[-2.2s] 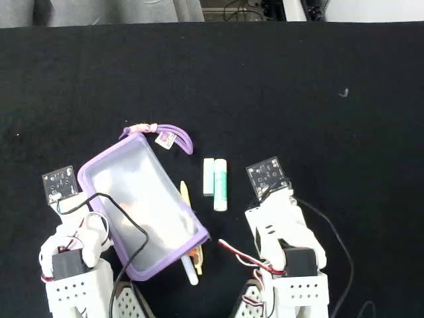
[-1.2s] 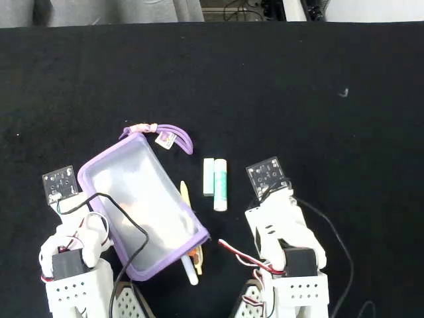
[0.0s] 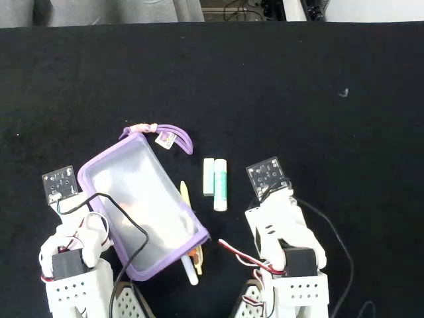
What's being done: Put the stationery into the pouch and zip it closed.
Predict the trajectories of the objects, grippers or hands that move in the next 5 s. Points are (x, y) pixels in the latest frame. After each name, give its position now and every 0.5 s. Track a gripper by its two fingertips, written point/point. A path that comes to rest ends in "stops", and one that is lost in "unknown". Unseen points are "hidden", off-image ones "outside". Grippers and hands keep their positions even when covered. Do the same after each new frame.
right gripper: (255, 197)/(261, 195) (255, 197)/(261, 195) (255, 197)/(261, 195) (254, 198)/(259, 195) (252, 198)/(258, 195) (248, 190)/(256, 187) (246, 163)/(270, 151) (217, 135)/(249, 113) (165, 118)/(191, 94) (141, 125)/(160, 102) (143, 135)/(158, 113)

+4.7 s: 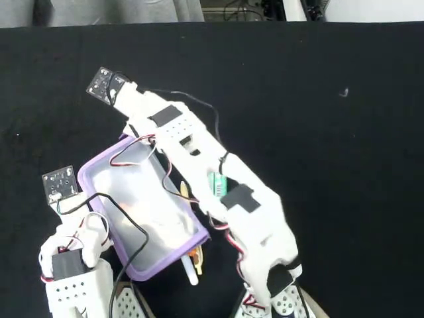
translucent purple zip pouch: (144, 206) (144, 206) (143, 206) (142, 206) (139, 197) (158, 143) (177, 89) (192, 48) (189, 60) (190, 80) (221, 80)
right gripper: (140, 133)/(157, 111) (145, 136)/(159, 115) (145, 135)/(152, 120) (142, 131)/(145, 125) (144, 122)/(146, 117) (166, 83)/(170, 79) (188, 44)/(193, 40) (206, 16)/(211, 13) (203, 30)/(208, 25) (218, 38)/(223, 33) (240, 34)/(246, 30)

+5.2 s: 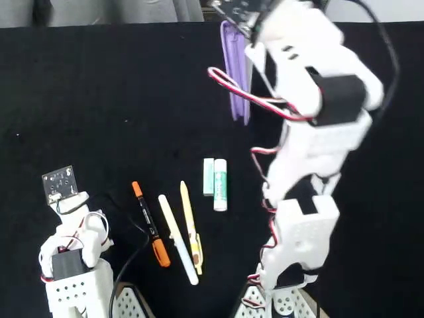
translucent purple zip pouch: (240, 72) (184, 89) (183, 115) (189, 127) (187, 130) (189, 128) (195, 125) (197, 125) (204, 126) (210, 127) (211, 128)
left gripper: (83, 213)/(89, 212) (83, 213)/(89, 212) (83, 213)/(89, 212) (83, 213)/(89, 212) (87, 212)/(92, 211) (102, 206)/(108, 206) (123, 189)/(134, 192) (117, 166)/(137, 167) (127, 157)/(161, 162) (137, 157)/(171, 163) (143, 159)/(177, 168)
right gripper: (244, 32)/(250, 28) (160, 62)/(164, 57) (174, 115)/(177, 109) (178, 152)/(181, 146) (174, 158)/(177, 152) (178, 153)/(180, 147) (186, 147)/(189, 141) (187, 149)/(190, 143) (192, 155)/(195, 149) stops

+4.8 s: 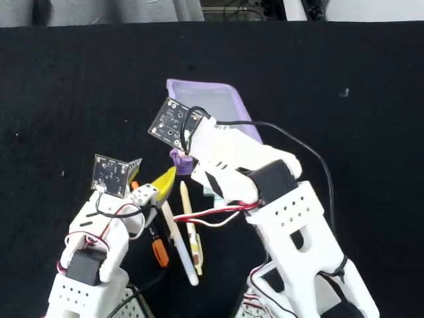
translucent purple zip pouch: (213, 129) (207, 127) (203, 123) (203, 124) (203, 123) (203, 123) (203, 122) (204, 121) (204, 121) (206, 120) (210, 116)
left gripper: (142, 158)/(176, 166) (144, 160)/(178, 170) (142, 146)/(176, 154) (138, 151)/(172, 163) (139, 149)/(173, 161) (139, 147)/(173, 159) (139, 145)/(174, 158) (141, 143)/(175, 157) (142, 141)/(176, 156) (144, 140)/(177, 156) (147, 137)/(178, 155)
right gripper: (192, 154)/(195, 148) (192, 154)/(195, 148) (193, 154)/(196, 148) (192, 154)/(195, 148) (194, 158)/(198, 152) (197, 161)/(200, 155) (199, 165)/(202, 159) stops

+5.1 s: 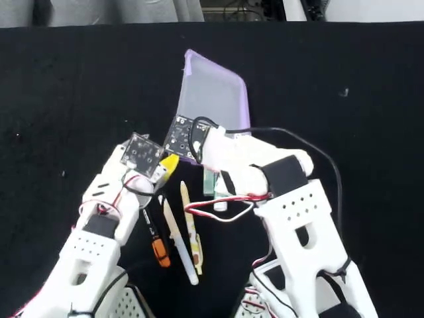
translucent purple zip pouch: (212, 113) (199, 121) (199, 121) (199, 121) (199, 118) (199, 111) (199, 105) (198, 102) (198, 100) stops
left gripper: (148, 135)/(178, 155) (158, 127)/(162, 128) (109, 129)/(114, 129) (71, 151)/(76, 151) (48, 164)/(54, 164) (48, 164)/(54, 164) (50, 167)/(56, 167) stops
right gripper: (199, 166)/(203, 158) (199, 166)/(209, 146) (187, 177)/(199, 151) (184, 184)/(193, 158) (182, 185)/(190, 159) (184, 175)/(190, 152) (183, 168)/(188, 149) (181, 159)/(184, 148) (185, 143)/(189, 131) (182, 156)/(189, 139) (176, 152)/(182, 135)

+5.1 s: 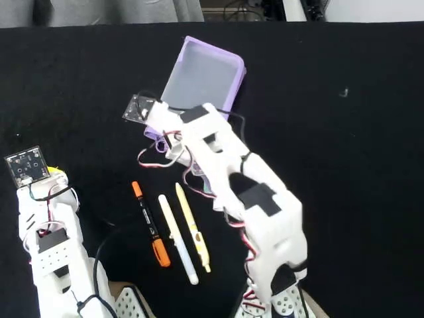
translucent purple zip pouch: (197, 97) (197, 96) (199, 99) (203, 102) (209, 101) (213, 102) (214, 104) (212, 108) (209, 111) stops
left gripper: (50, 167)/(56, 167) (50, 167)/(56, 167) (50, 167)/(56, 167) (59, 164)/(70, 164) (81, 156)/(103, 155) (103, 149)/(132, 150) (123, 144)/(153, 148) (136, 142)/(166, 148) (138, 144)/(168, 150) (142, 142)/(170, 148) (142, 144)/(172, 150)
right gripper: (174, 150)/(181, 133) (171, 149)/(176, 135) (169, 155)/(172, 146) (175, 157)/(177, 152) (190, 150)/(192, 144) (198, 147)/(201, 141) (196, 150)/(200, 144) (193, 154)/(197, 148) (188, 159)/(191, 153) stops

